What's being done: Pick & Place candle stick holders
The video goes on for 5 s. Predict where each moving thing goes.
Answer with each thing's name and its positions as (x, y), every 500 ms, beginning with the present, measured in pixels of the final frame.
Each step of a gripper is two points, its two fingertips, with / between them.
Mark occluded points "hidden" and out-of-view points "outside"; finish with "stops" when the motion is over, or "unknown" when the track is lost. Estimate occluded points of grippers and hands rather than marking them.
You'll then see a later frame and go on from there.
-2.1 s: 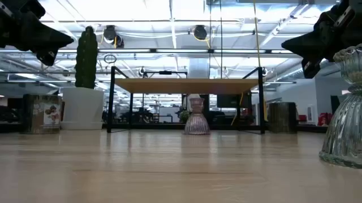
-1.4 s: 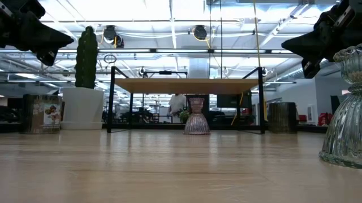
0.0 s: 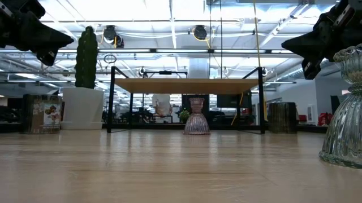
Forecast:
robot's right gripper: (282, 55)/(282, 55) (281, 53)/(281, 53) (282, 38)/(282, 38) (285, 14)/(285, 14) (299, 35)/(299, 35) outside outside outside outside outside outside

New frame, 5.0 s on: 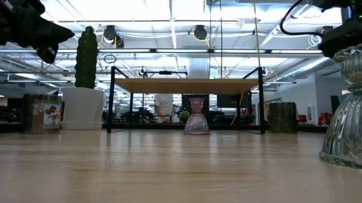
pink glass candlestick holder: hidden hidden hidden hidden hidden hidden hidden hidden hidden (311, 103) (256, 73)
robot's right gripper: outside outside outside outside outside outside outside outside outside (320, 88)/(322, 89) (264, 57)/(265, 59)

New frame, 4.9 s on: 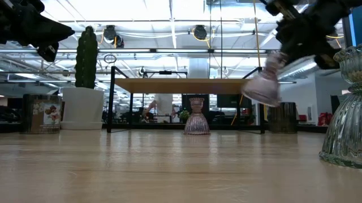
pink glass candlestick holder: (265, 81) (221, 43) (222, 48) (223, 53) (225, 58) (226, 62) (228, 67) (228, 69) (228, 72) stops
robot's left gripper: (73, 30)/(72, 29) (73, 30)/(72, 29) (73, 30)/(72, 29) (73, 20)/(72, 19) stops
robot's right gripper: (274, 64)/(276, 65) (235, 33)/(236, 35) (230, 15)/(230, 16) (234, 28)/(234, 29) (229, 49)/(230, 49) (233, 54)/(233, 55) (229, 62)/(229, 63) (231, 63)/(232, 63) (230, 66)/(231, 67) (228, 67)/(230, 68) (227, 67)/(229, 68)

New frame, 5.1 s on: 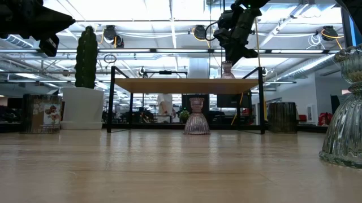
robot's left gripper: (73, 19)/(72, 17) (73, 19)/(72, 17) (73, 19)/(72, 17) (73, 19)/(72, 17) (73, 19)/(72, 17) (73, 19)/(72, 17) (73, 10)/(72, 8) (78, 8)/(78, 6) (92, 5)/(91, 3) outside outside
robot's right gripper: (226, 66)/(229, 68) (227, 65)/(229, 67) (226, 58)/(228, 60) (232, 32)/(234, 34) outside/(244, 0) outside outside outside outside outside outside

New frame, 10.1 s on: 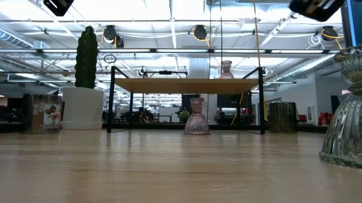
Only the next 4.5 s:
clear glass candlestick holder: (356, 109) (356, 109) (358, 109) (357, 109) (349, 107) (330, 96) (264, 46) (209, 10) (203, 24) (197, 38)
robot's right gripper: outside (352, 5)/(314, 37) (353, 55)/(314, 76) (356, 71)/(317, 88) (342, 76)/(326, 83) (326, 70)/(323, 73) outside/(272, 3) outside outside/(203, 0) (203, 27)/(203, 28)

